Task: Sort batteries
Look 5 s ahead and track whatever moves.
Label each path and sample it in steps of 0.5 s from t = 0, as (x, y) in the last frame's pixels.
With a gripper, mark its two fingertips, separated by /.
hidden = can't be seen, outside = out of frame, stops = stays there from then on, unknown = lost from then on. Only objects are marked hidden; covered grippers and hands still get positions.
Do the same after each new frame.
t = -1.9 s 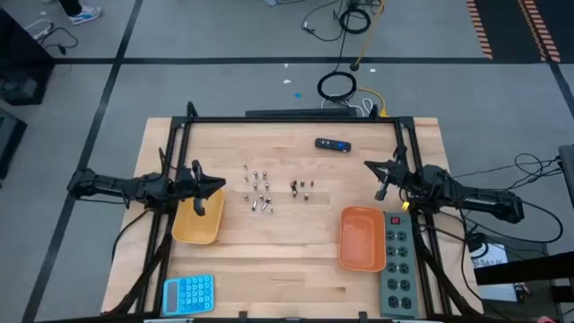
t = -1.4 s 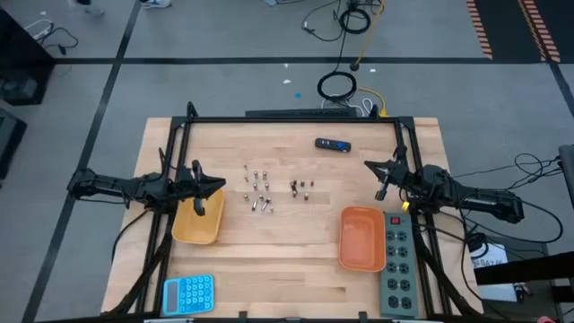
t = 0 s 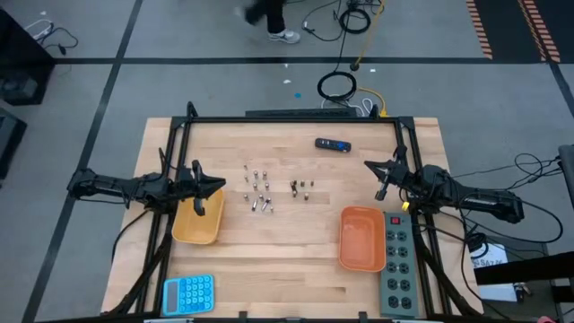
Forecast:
robot's left gripper: (226, 180)/(226, 183) (226, 180)/(226, 183) (223, 174)/(223, 176) (219, 166)/(220, 168) (219, 164)/(220, 166) (219, 165)/(220, 167) (219, 167)/(220, 169) (222, 172)/(222, 174) (219, 170)/(219, 173) (231, 176)/(233, 182) (237, 183)/(239, 191)
robot's right gripper: (364, 162)/(364, 162) (364, 162)/(364, 162) (365, 161)/(365, 161) (365, 161)/(365, 161) (367, 160)/(367, 160) (371, 167)/(371, 167) (369, 166)/(369, 166) (358, 173)/(358, 173) (327, 179)/(327, 179) (314, 193)/(316, 182) (309, 206)/(310, 195)

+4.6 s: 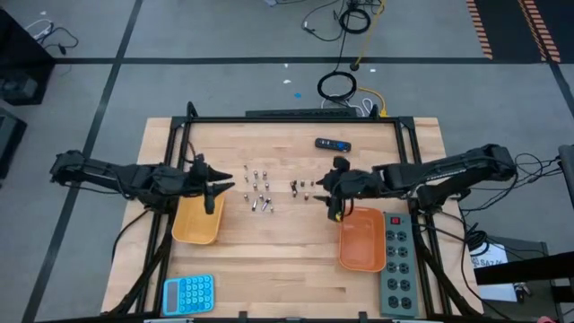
robot's left gripper: (234, 176)/(236, 184) (237, 186)/(239, 195) (239, 185)/(242, 194) (237, 184)/(240, 193) (234, 189)/(237, 198) (236, 193)/(239, 202) (235, 193)/(239, 202) (236, 193)/(239, 202) (236, 193)/(239, 202) (238, 194)/(240, 203) (241, 190)/(244, 199)
robot's right gripper: (313, 198)/(314, 186) (309, 207)/(309, 196) (308, 209)/(306, 194) (308, 203)/(307, 189) (315, 202)/(314, 188) (307, 202)/(305, 188) (306, 202)/(304, 189) (306, 203)/(304, 193) (308, 197)/(308, 196) (333, 222)/(333, 219) (351, 231)/(352, 225)

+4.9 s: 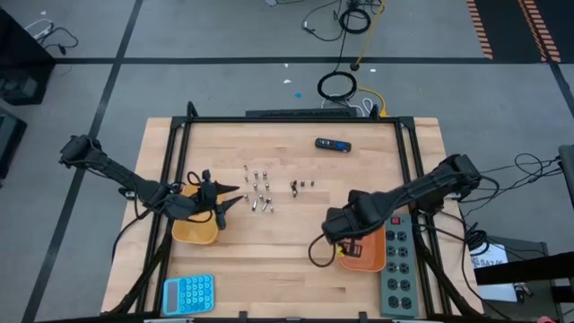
orange tray: (362, 239) (362, 239) (361, 235) (350, 205) stops
dark battery: (312, 184) (312, 184) (312, 184) (312, 184) hidden hidden hidden hidden hidden hidden (356, 220)
robot's left gripper: (240, 188)/(243, 196) (243, 197)/(245, 206) (249, 214)/(250, 223) (249, 211)/(251, 220) (247, 205)/(250, 214) (248, 207)/(251, 216) (250, 205)/(252, 214) (249, 205)/(252, 214) (252, 204)/(254, 213) (252, 197)/(255, 206) (252, 191)/(255, 200)
robot's right gripper: (349, 229)/(350, 226) (354, 238)/(357, 227) (349, 224)/(352, 216) (338, 202)/(340, 193) (320, 193)/(321, 184) (309, 187)/(311, 174) (311, 187)/(313, 175) (312, 184)/(312, 183) (327, 172)/(327, 171) (337, 202)/(340, 188) (297, 186)/(300, 173)

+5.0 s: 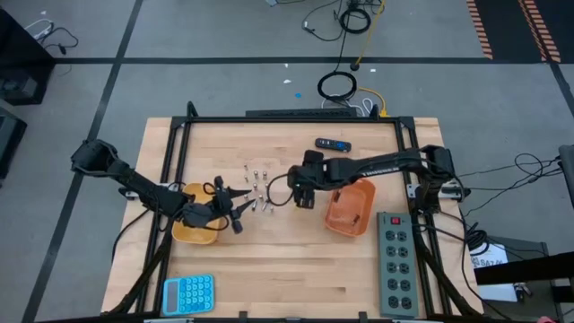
robot's right gripper: (297, 186)/(300, 173) (300, 185)/(304, 173) (301, 189)/(305, 177) (299, 188)/(302, 178) (300, 183)/(300, 182) (305, 176)/(306, 174) (337, 189)/(338, 188) (343, 200)/(347, 194) (338, 192)/(343, 186) (341, 190)/(345, 184) (344, 173)/(346, 169)

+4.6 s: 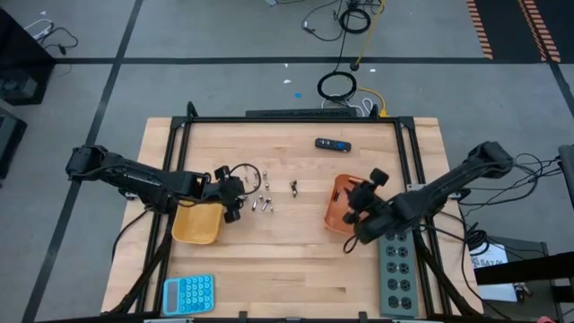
silver and black battery: (247, 197) hidden hidden hidden hidden hidden hidden hidden (209, 237) stops
robot's left gripper: (243, 189)/(246, 200) (244, 189)/(246, 200) (247, 187)/(249, 198) (247, 192)/(249, 203) (248, 197)/(248, 200) (218, 217)/(219, 220) (215, 209)/(220, 222) (212, 209)/(212, 220) (223, 209)/(225, 219) (241, 185)/(242, 197) (246, 170)/(248, 180)
robot's right gripper: (345, 186)/(348, 180) (344, 169)/(345, 165) (342, 157)/(344, 152) (342, 156)/(344, 151) (342, 157)/(344, 152) (350, 148)/(352, 143) (355, 145)/(357, 140) (353, 147)/(356, 142) stops

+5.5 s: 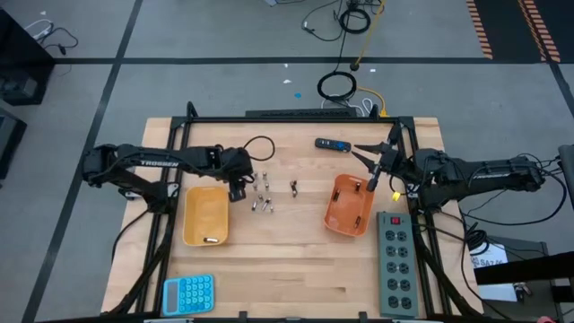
robot's left gripper: (243, 174)/(246, 183) (243, 173)/(246, 182) (246, 174)/(249, 183) (247, 176)/(247, 178) (246, 173)/(247, 175) (218, 199)/(221, 207) (247, 177)/(250, 188) (250, 183)/(251, 194) (252, 183)/(252, 194) (258, 182)/(259, 193) (258, 185)/(258, 188)

